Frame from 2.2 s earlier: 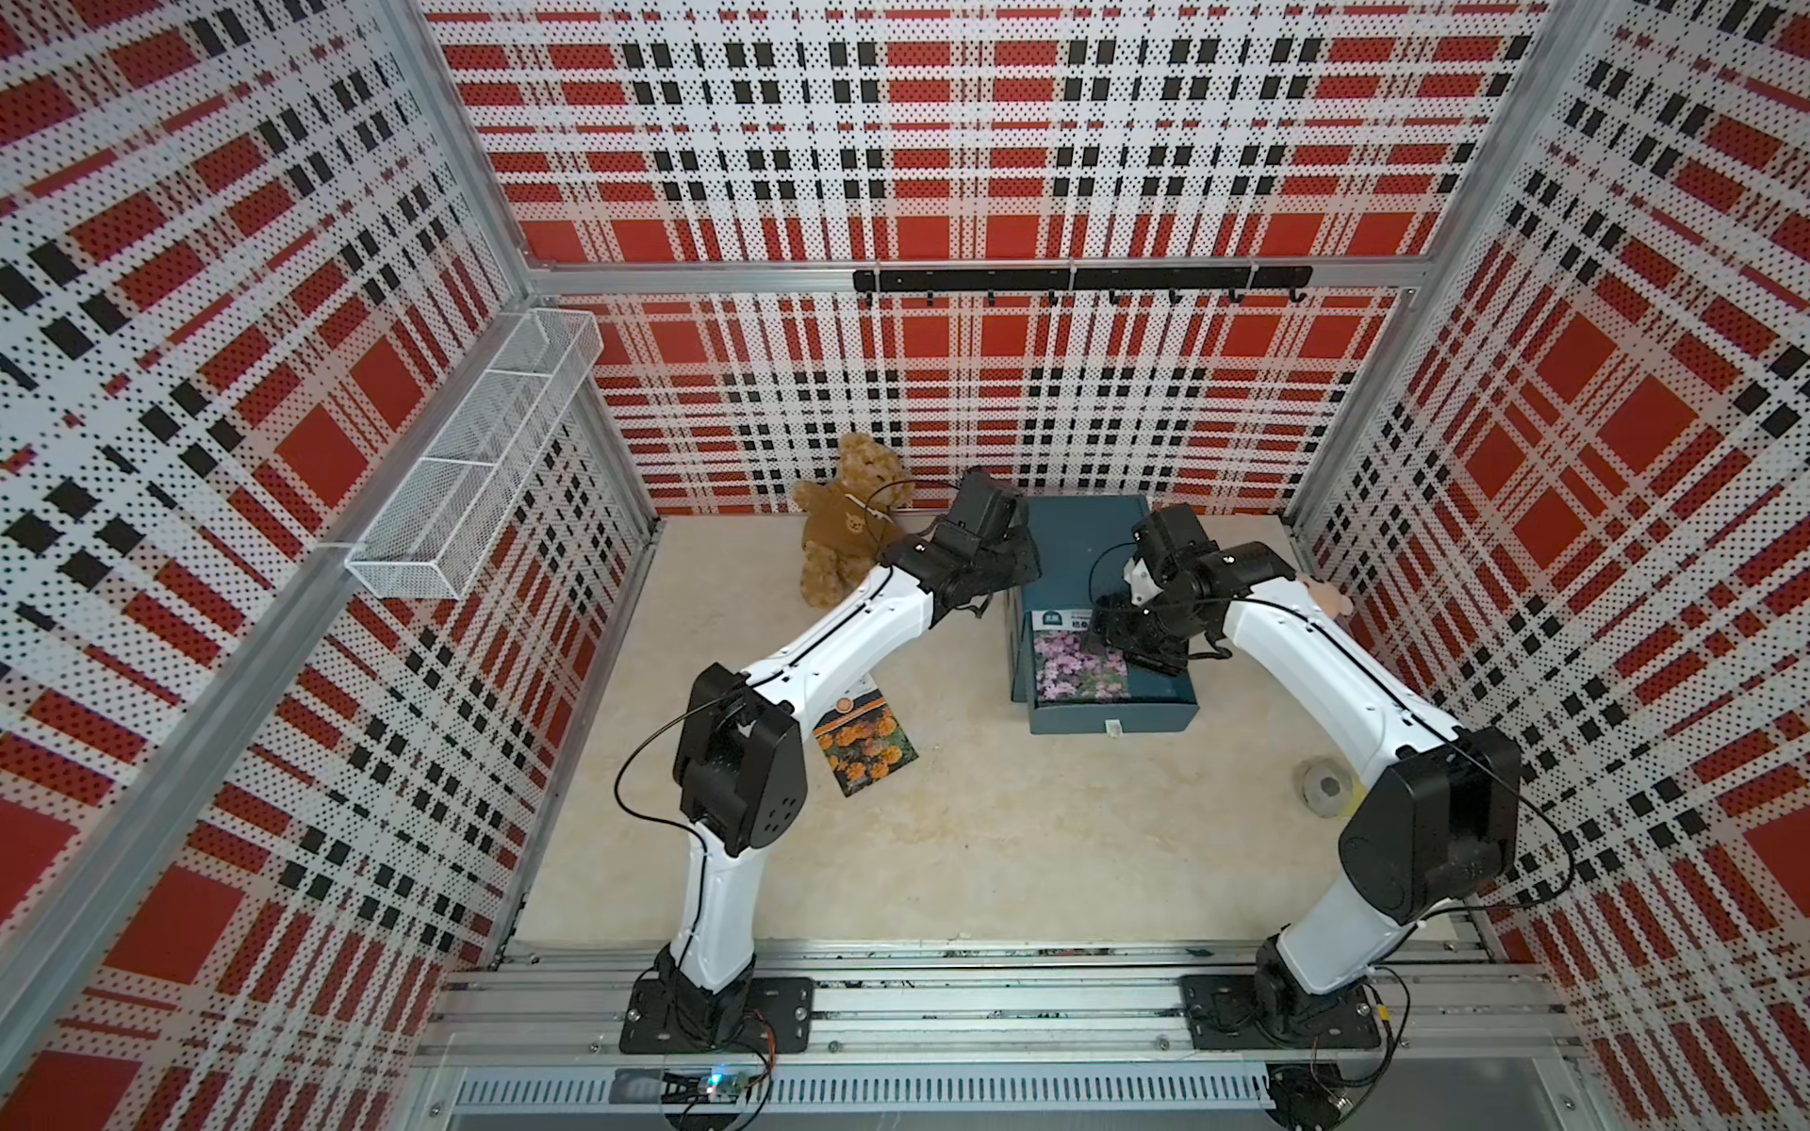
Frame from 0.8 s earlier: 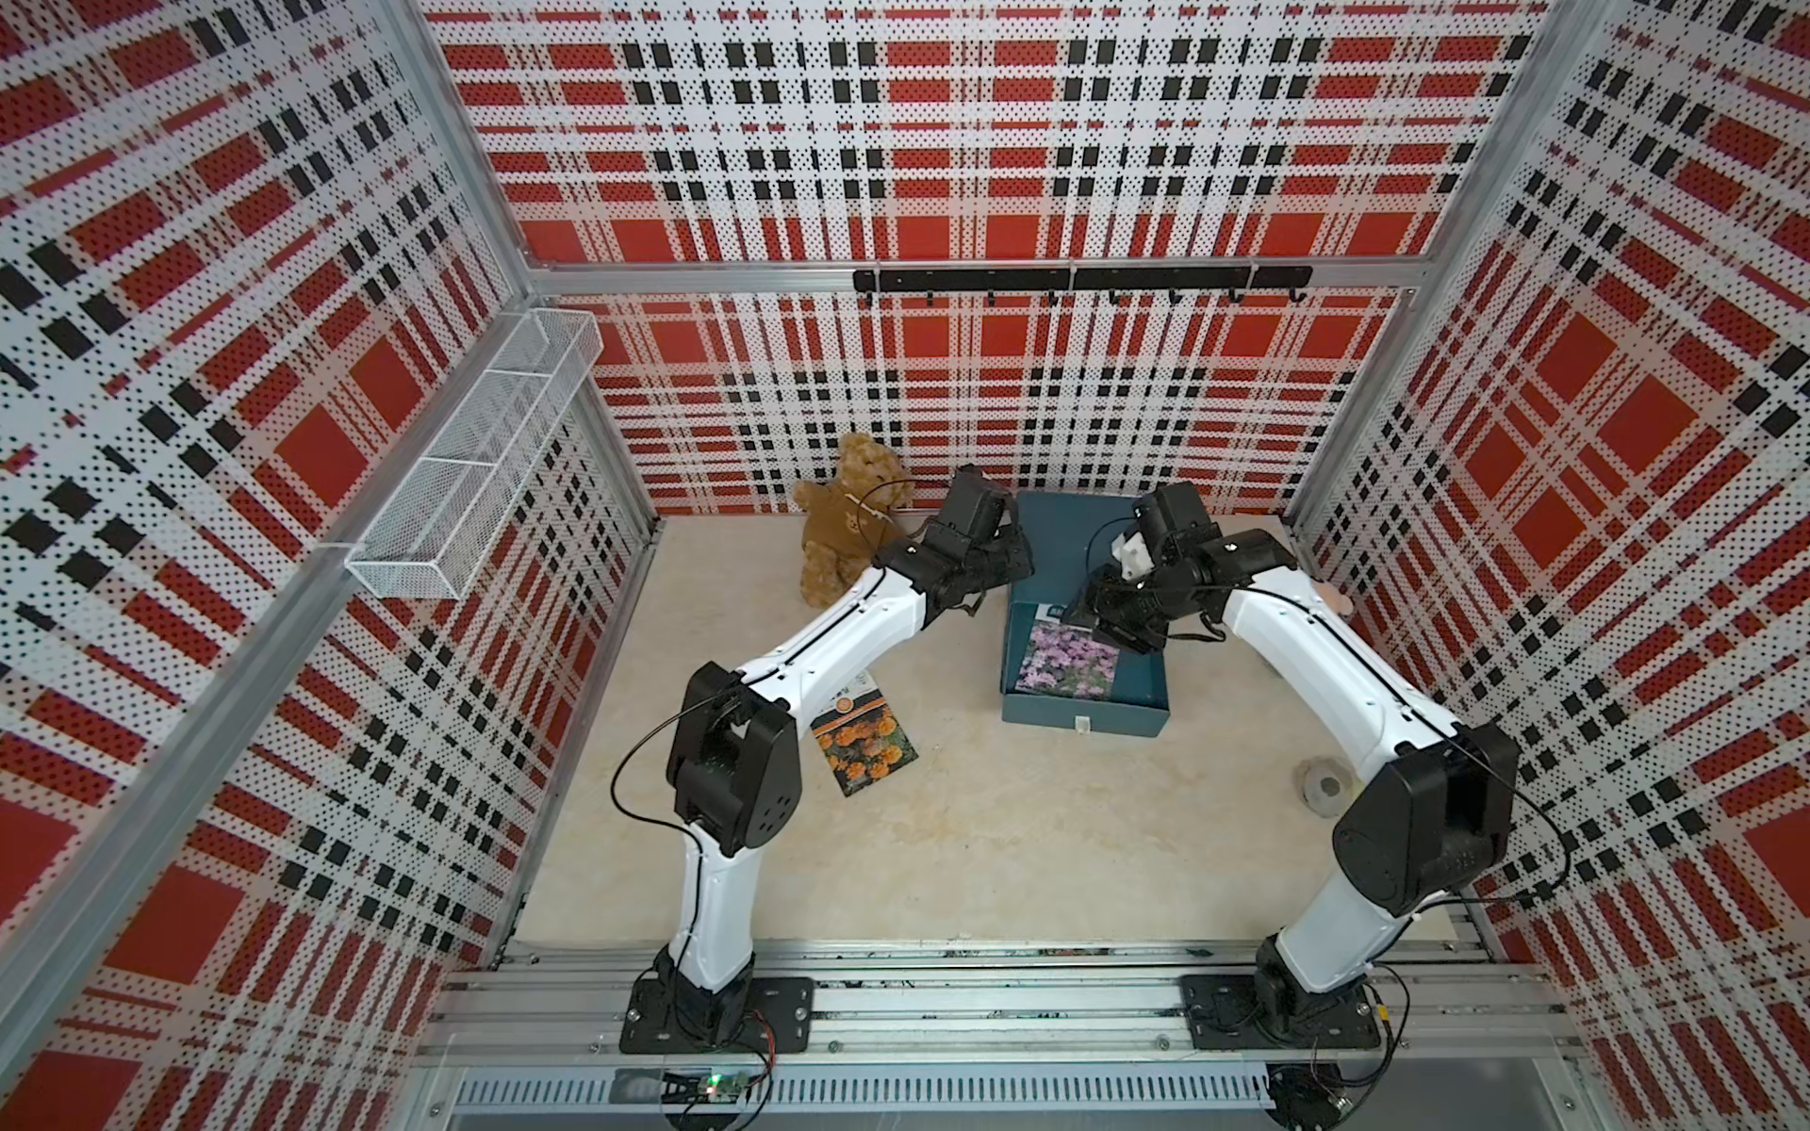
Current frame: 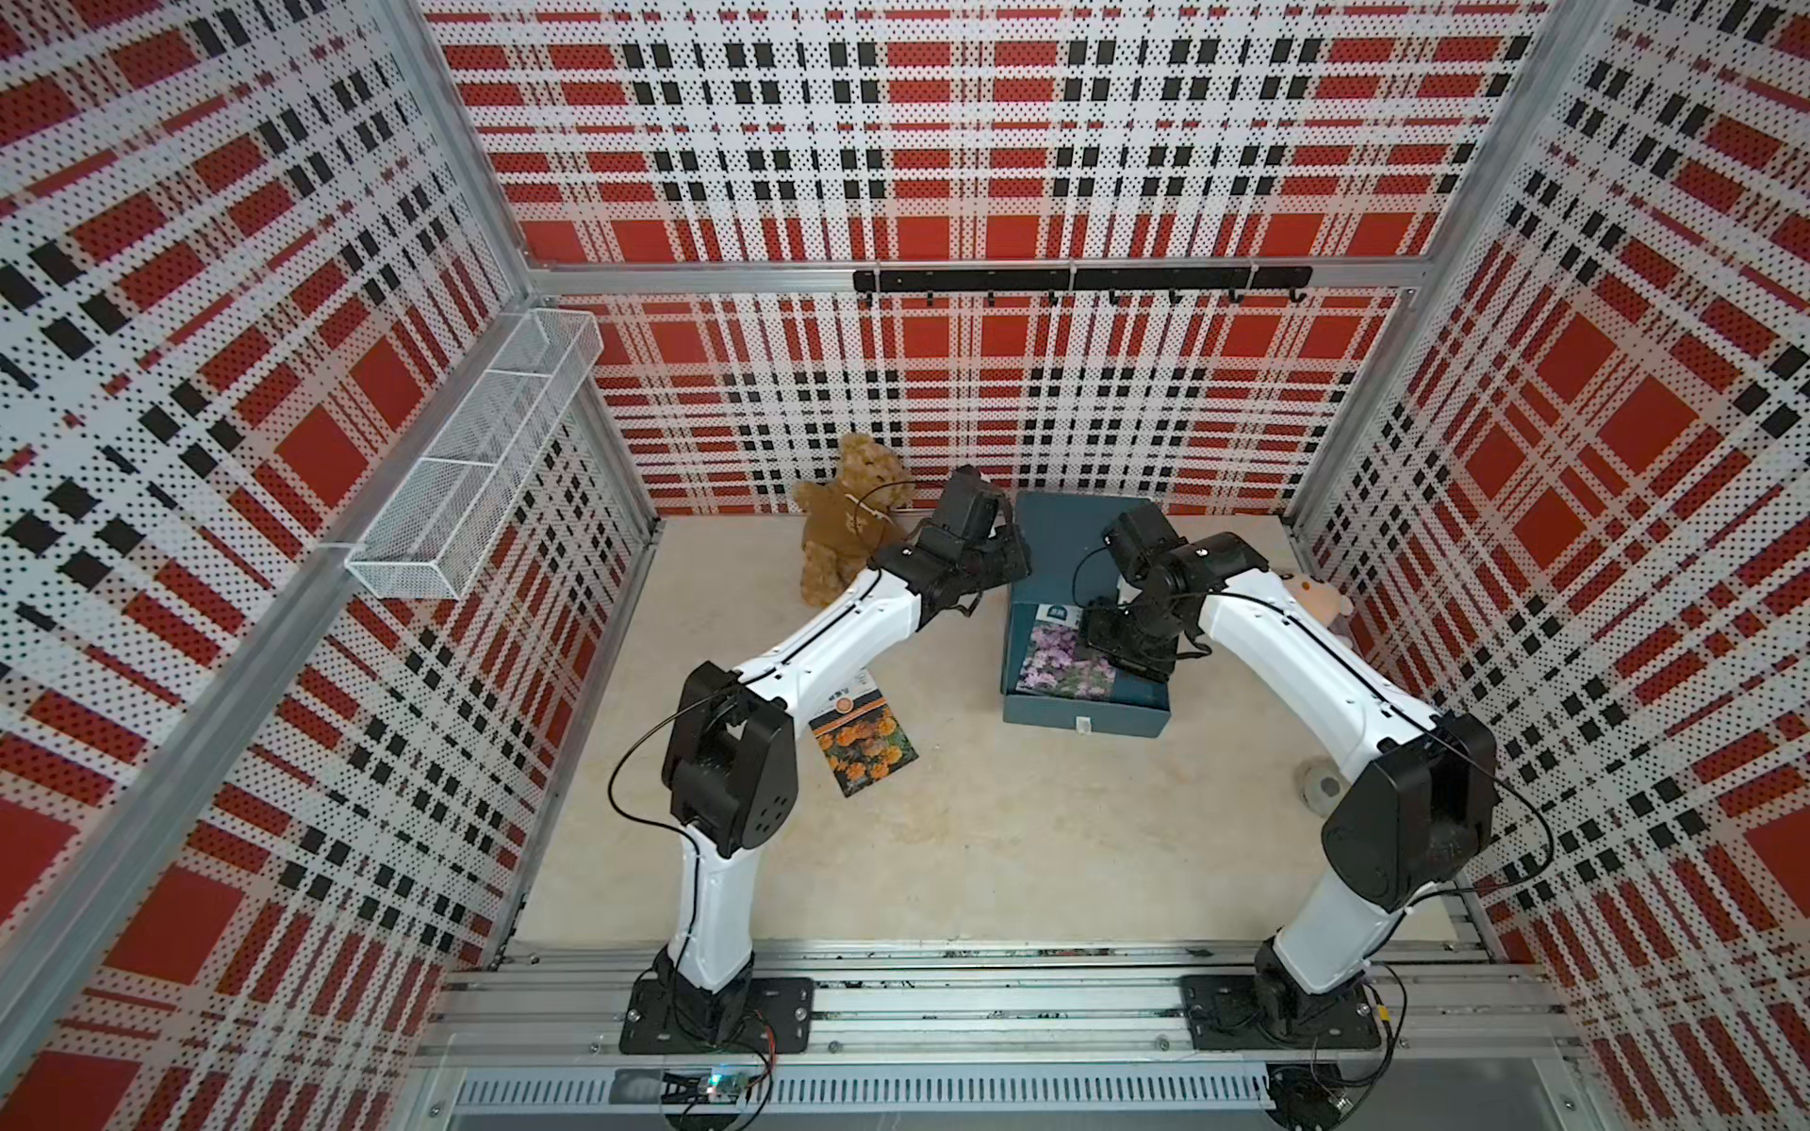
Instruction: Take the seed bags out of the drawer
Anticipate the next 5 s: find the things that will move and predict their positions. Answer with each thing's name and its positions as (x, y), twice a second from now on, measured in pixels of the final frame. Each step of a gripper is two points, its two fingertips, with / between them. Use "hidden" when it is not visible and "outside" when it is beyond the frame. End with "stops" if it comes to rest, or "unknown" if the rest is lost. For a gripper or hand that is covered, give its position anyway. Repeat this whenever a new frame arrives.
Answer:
purple flower seed bag: (1066, 656) (1059, 654) (1041, 647) (1036, 645) (1031, 643) (1028, 642) (1030, 640) (1038, 643) stops
robot's right gripper: (1078, 655)/(1124, 673) (1066, 644)/(1101, 659) (1065, 643)/(1085, 654) (1063, 644)/(1077, 650) (1057, 639)/(1065, 643) (1057, 638)/(1058, 638) (1067, 633)/(1068, 634) (1068, 615)/(1069, 616) (1082, 613)/(1083, 615) (1062, 605)/(1100, 624) (1046, 633)/(1106, 648)

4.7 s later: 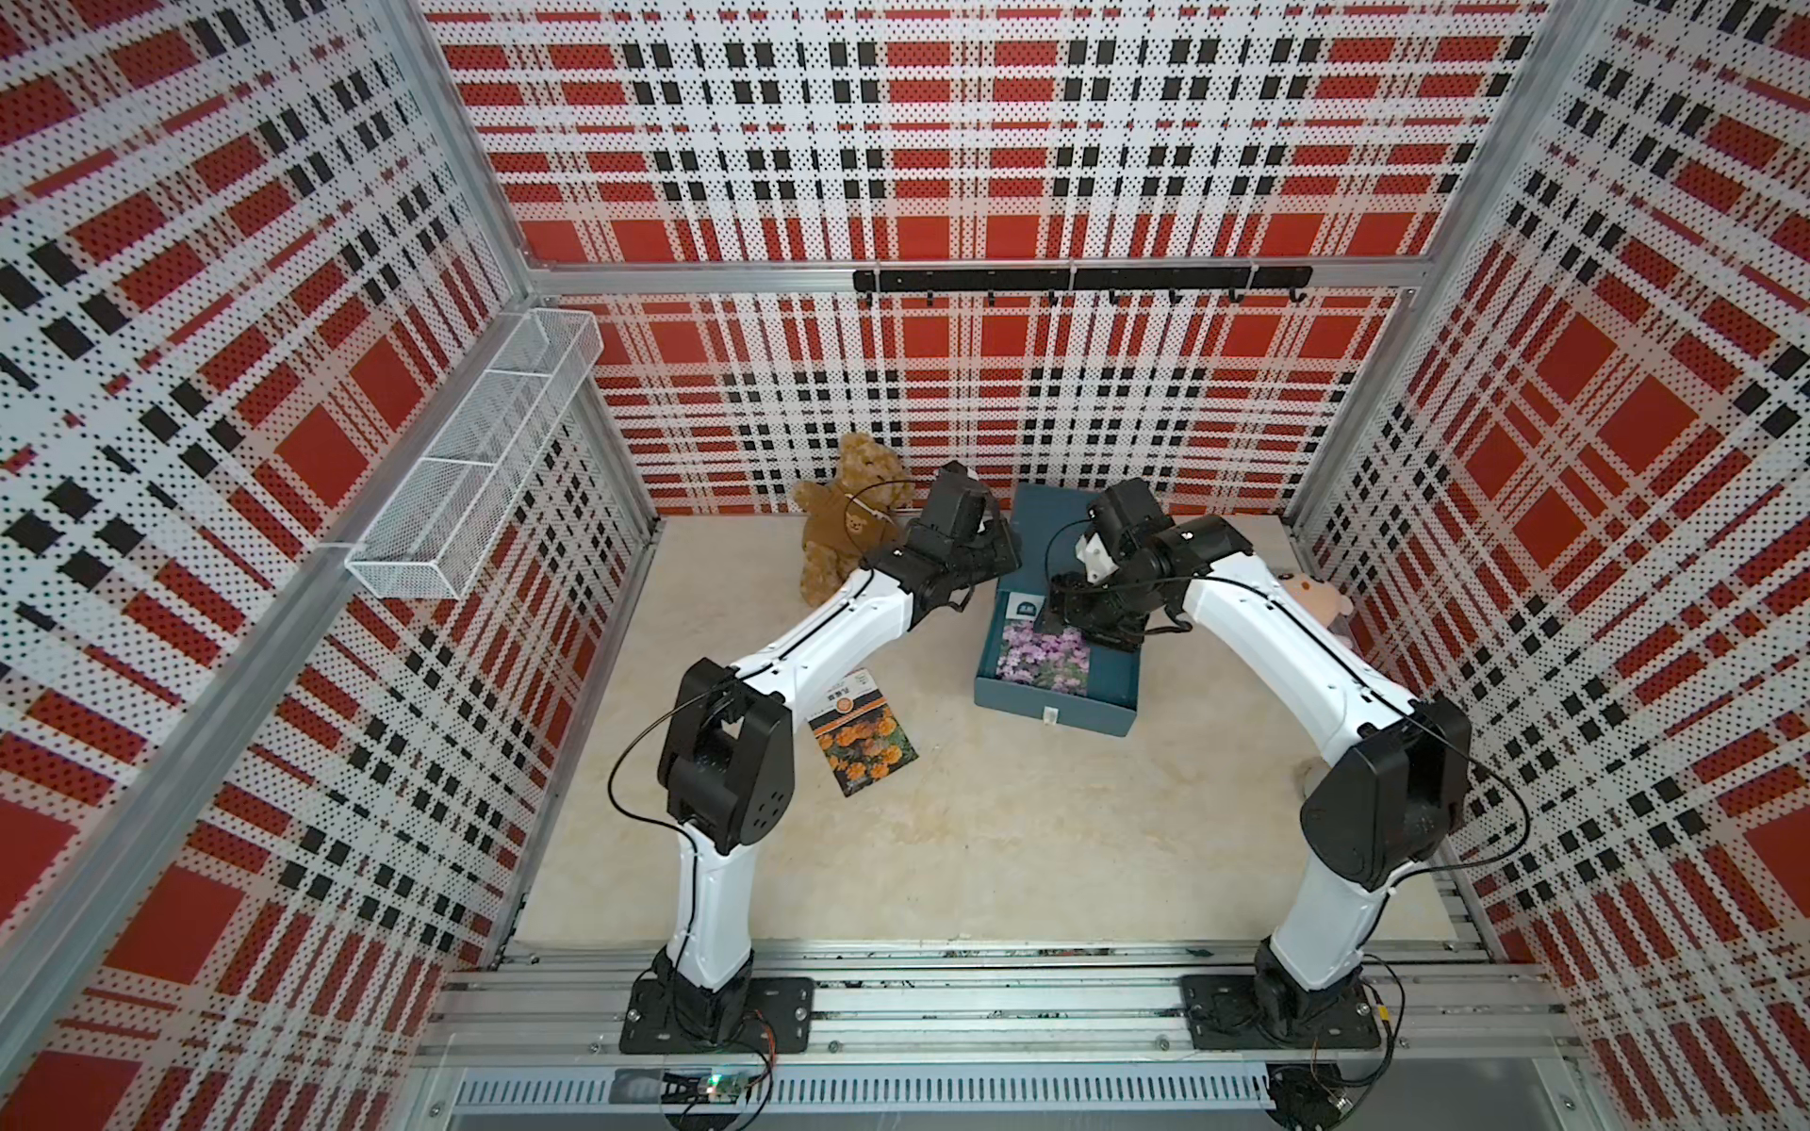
purple flower seed bag: (1046, 647) (1049, 647) (1045, 647) (1040, 646) (1035, 645) (1035, 638) (1042, 625) (1056, 592) (1041, 560) (906, 613) (878, 725)
robot's left gripper: (1005, 551)/(1021, 545) (1006, 552)/(1023, 546) (1006, 552)/(1023, 546) (1005, 552)/(1022, 546) (1006, 552)/(1022, 546) (1006, 551)/(1023, 545) (1013, 548)/(1029, 541) (1014, 546)/(1030, 539) (984, 541)/(1001, 532) (809, 541)/(824, 526) (730, 638)/(743, 619)
robot's right gripper: (1040, 626)/(1087, 640) (1041, 637)/(1106, 654) (1030, 640)/(1094, 659) (1033, 631)/(1071, 655) (1049, 636)/(1072, 647) (1060, 634)/(1062, 635) (1059, 600)/(1060, 602) (1082, 581)/(1083, 582) (1080, 556)/(1080, 557) (922, 585)/(923, 585) (863, 724)/(865, 724)

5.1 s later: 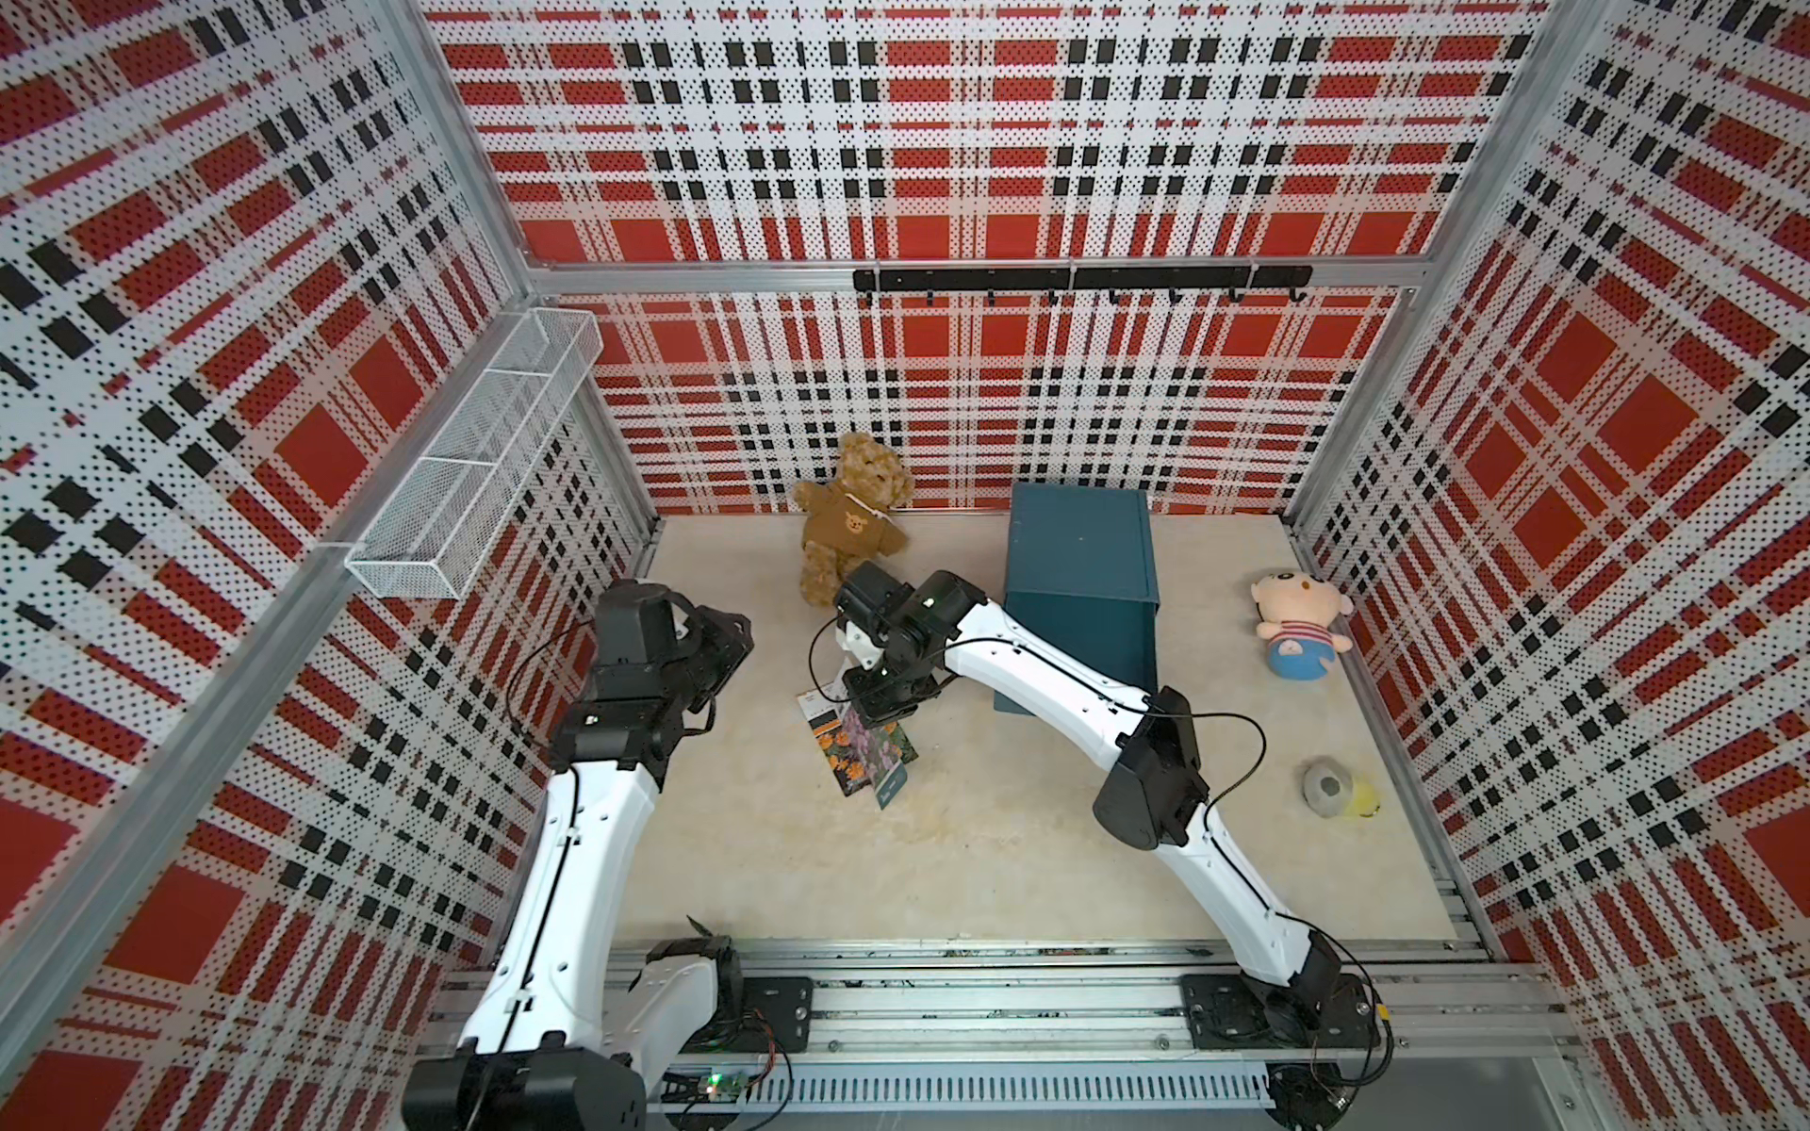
teal drawer: (1077, 662) (1077, 662) (1077, 662) (1077, 662) (1077, 662) (1080, 634) (1075, 608) (1072, 557) stops
teal drawer: hidden hidden hidden hidden hidden hidden (1069, 628) (1069, 597) stops
robot's left gripper: (732, 640)/(746, 621) (789, 615)/(805, 598) (817, 532)/(831, 517) (999, 503)/(1009, 497) (1035, 524)/(1045, 520) stops
robot's right gripper: (869, 721)/(871, 720) (879, 693)/(920, 673) (894, 645)/(934, 629) (1070, 745)/(1071, 745) (1113, 741)/(1114, 741) (1126, 695)/(1128, 696) (1115, 647)/(1115, 648) (1117, 604)/(1118, 605) (1101, 664)/(1112, 677) (1086, 655)/(1094, 678) (1080, 618)/(1083, 635)

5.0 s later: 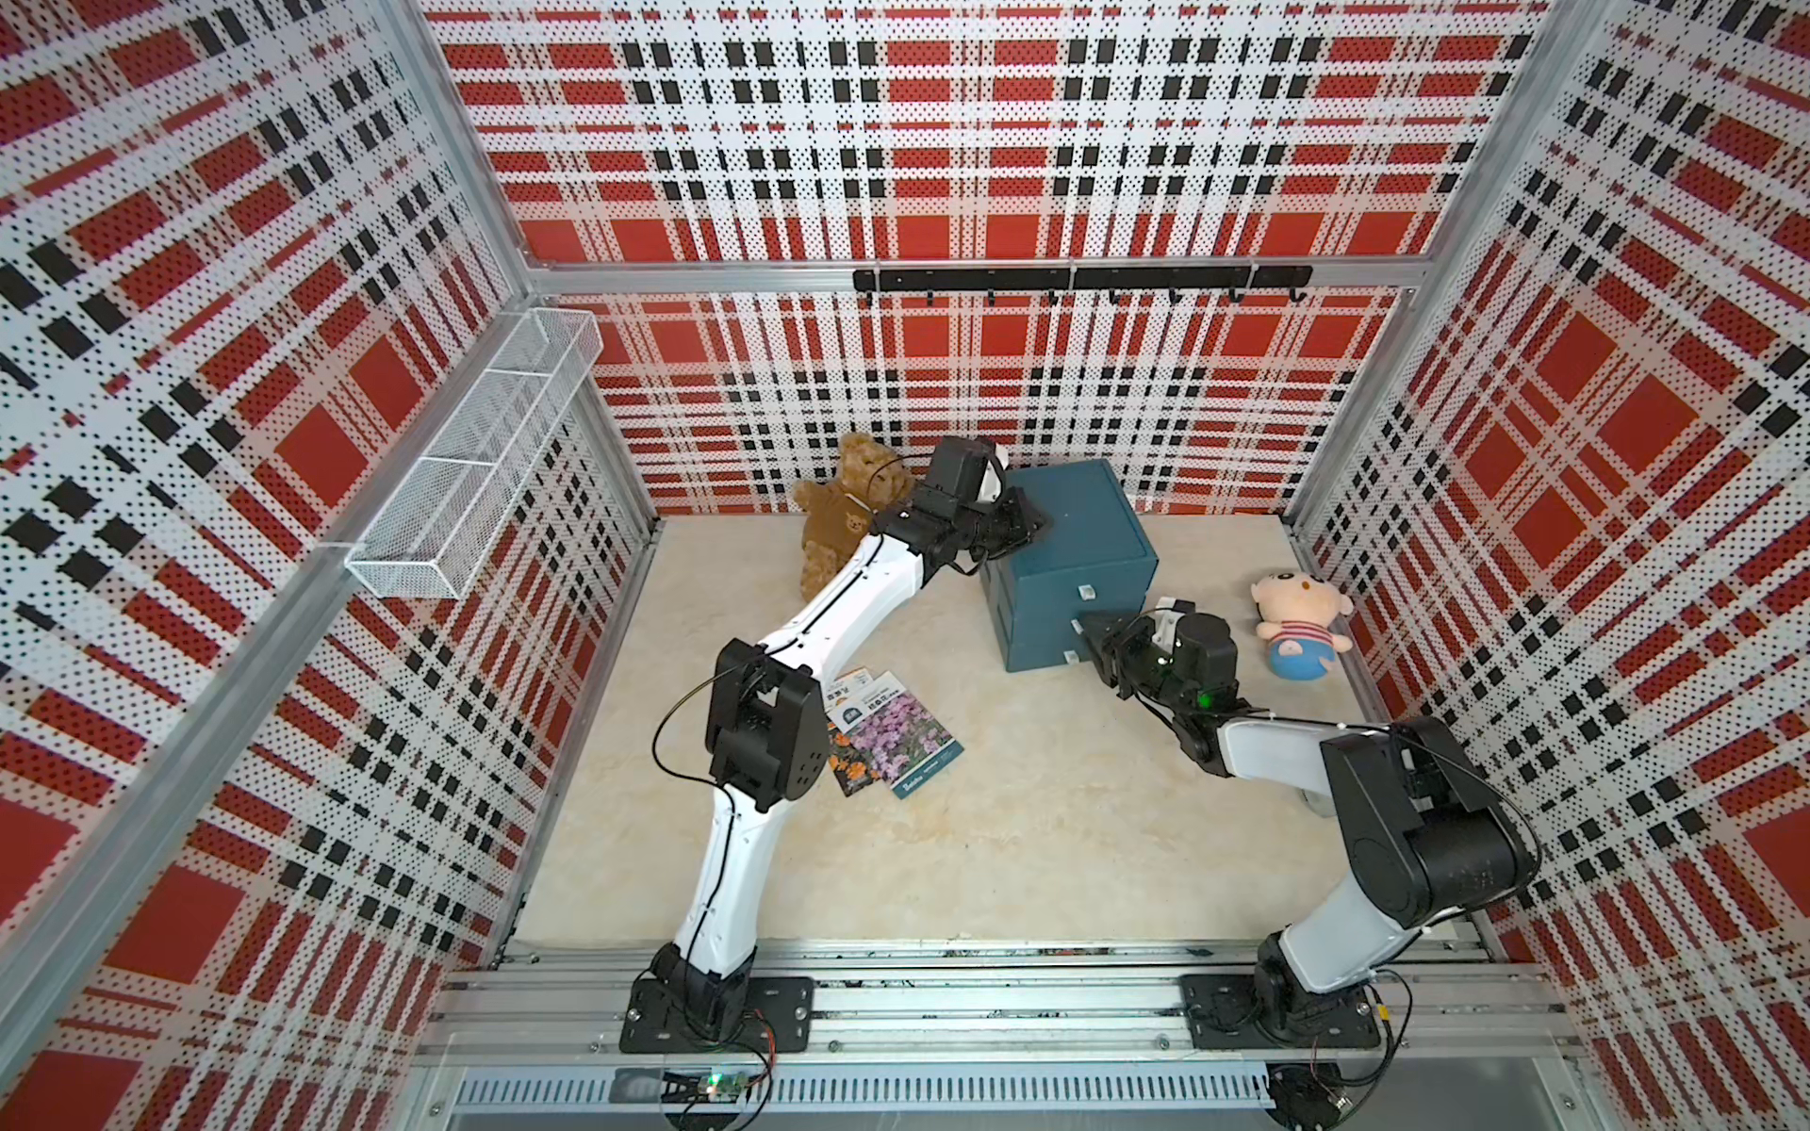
teal drawer: (1069, 591) (1069, 591) (1069, 591) (1069, 591) (1072, 599) (1084, 633) (1087, 645) (1089, 657) stops
robot's right gripper: (1080, 618)/(1083, 635) (1076, 620)/(1078, 638) (1077, 632)/(1079, 652) (1078, 617)/(1079, 634) (1077, 626)/(1077, 628) (1103, 686)/(1103, 688) (1110, 717)/(1113, 735) (1141, 697)/(1163, 735) (1111, 627)/(1142, 645) (1073, 656)/(1107, 667) (1078, 644)/(1118, 653)

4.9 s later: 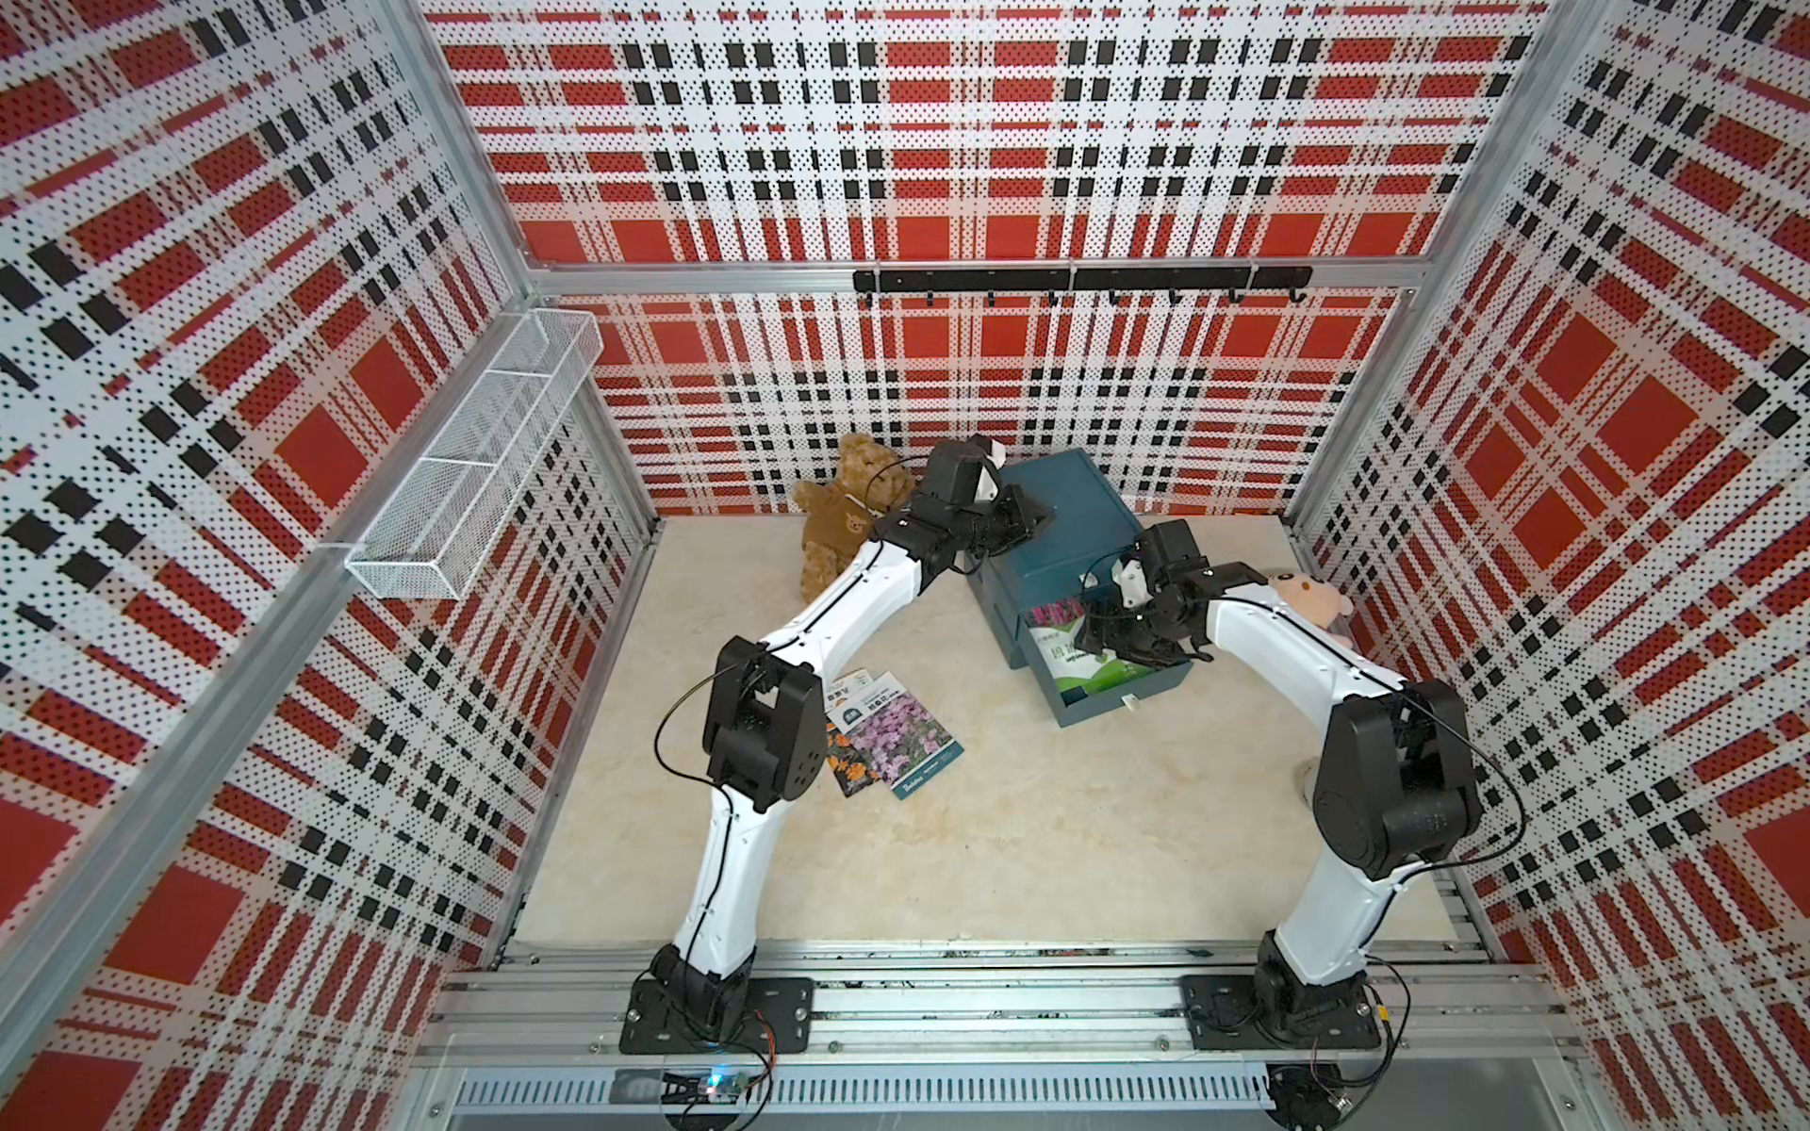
robot's right gripper: (1076, 644)/(1116, 654) (1080, 640)/(1117, 646) (1074, 641)/(1117, 648) (1074, 637)/(1123, 645) (1078, 636)/(1094, 641) (1064, 638)/(1073, 644) (1064, 642)/(1065, 643) (1073, 637)/(1074, 638) (1114, 626)/(1115, 627) (1057, 625)/(1097, 641) (1054, 645)/(1099, 653)

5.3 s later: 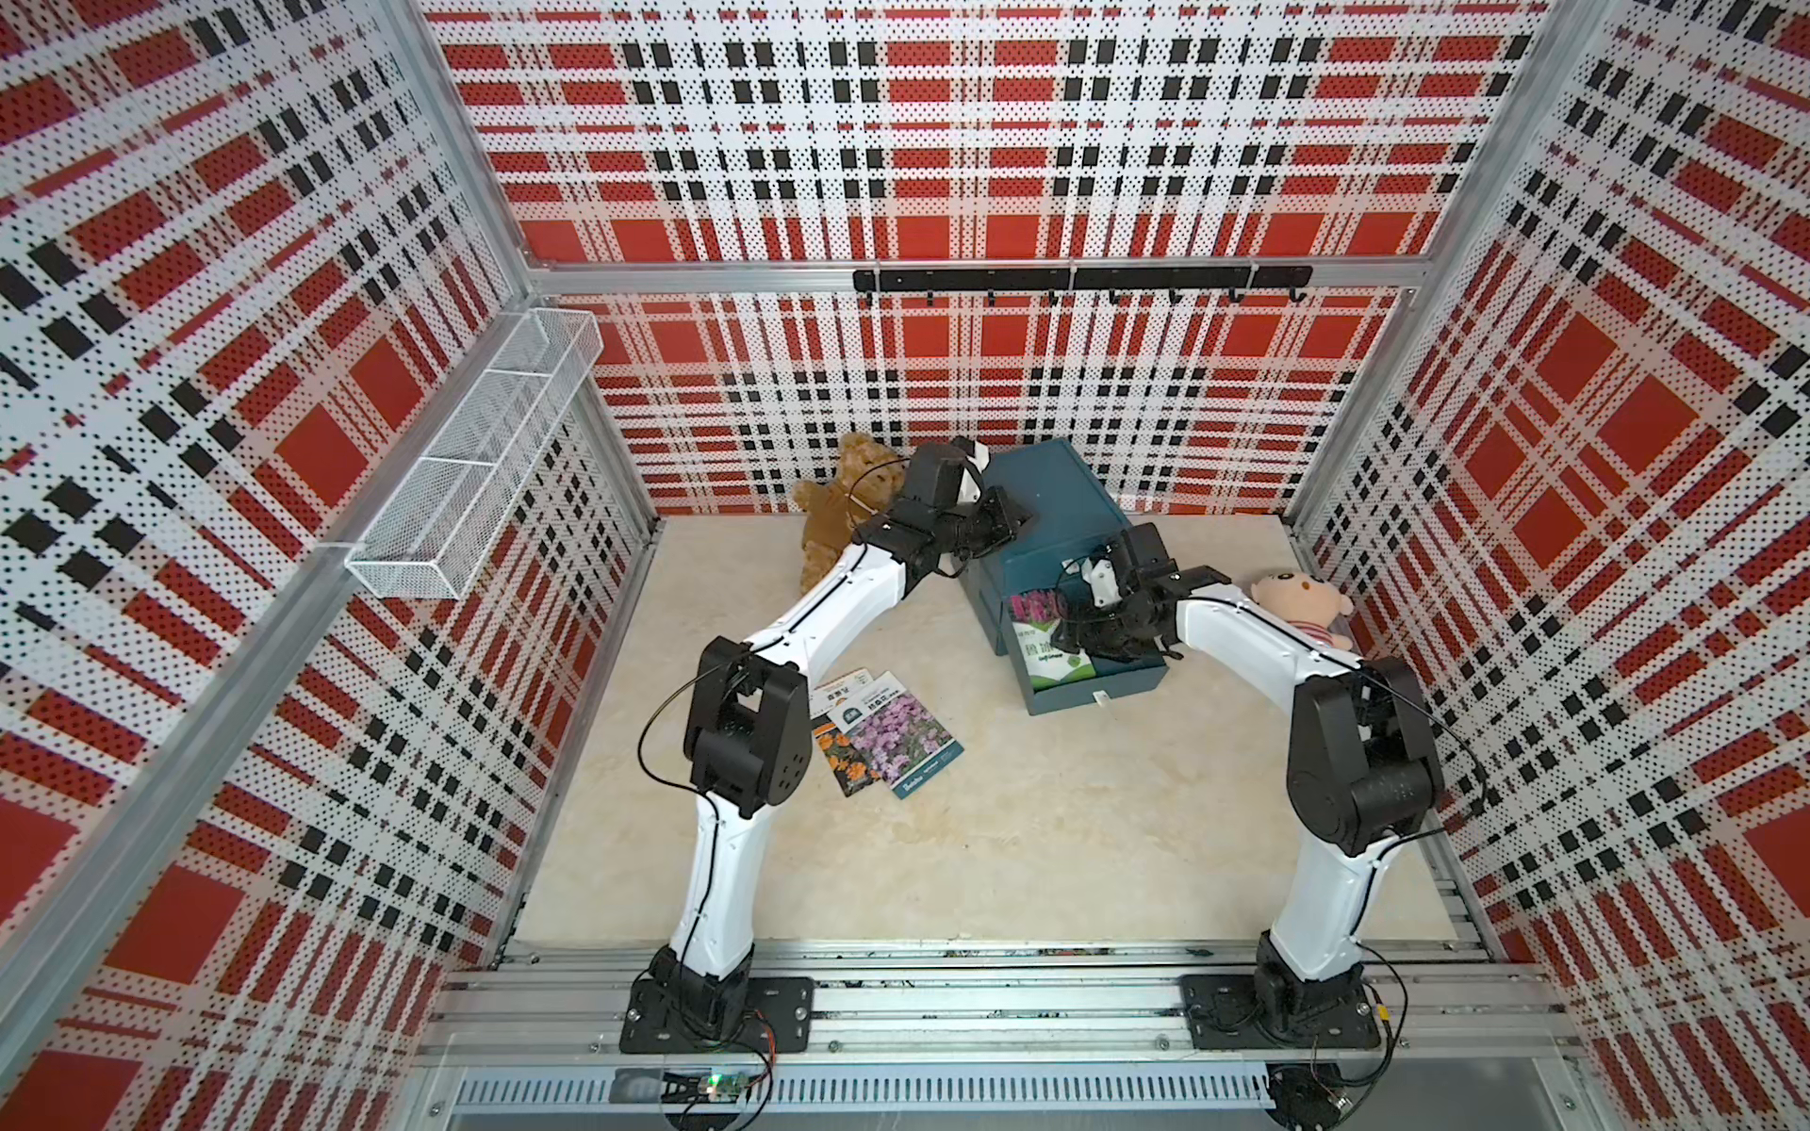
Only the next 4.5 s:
green, white and pink seed bag: (1049, 639) (1024, 639) (1018, 636) (1046, 628) (1055, 636) (1063, 639) (1006, 647) (877, 701) (855, 767) (860, 769)
robot's left gripper: (1027, 521)/(1037, 515) (1024, 519)/(1034, 514) (1023, 521)/(1033, 515) (1023, 521)/(1032, 515) (1022, 521)/(1032, 516) (1015, 523)/(1027, 516) (964, 504)/(978, 495) (779, 549)/(791, 535) (788, 568)/(800, 554) (851, 504)/(864, 491)
robot's right gripper: (1051, 642)/(1081, 649) (1051, 652)/(1056, 654) (1036, 651)/(1036, 651) (1066, 619)/(1067, 620) (1084, 642)/(1085, 643) (1113, 646)/(1114, 647) (1043, 652)/(1044, 652) (864, 696)/(865, 696) (877, 747)/(908, 735) (923, 664)/(978, 655)

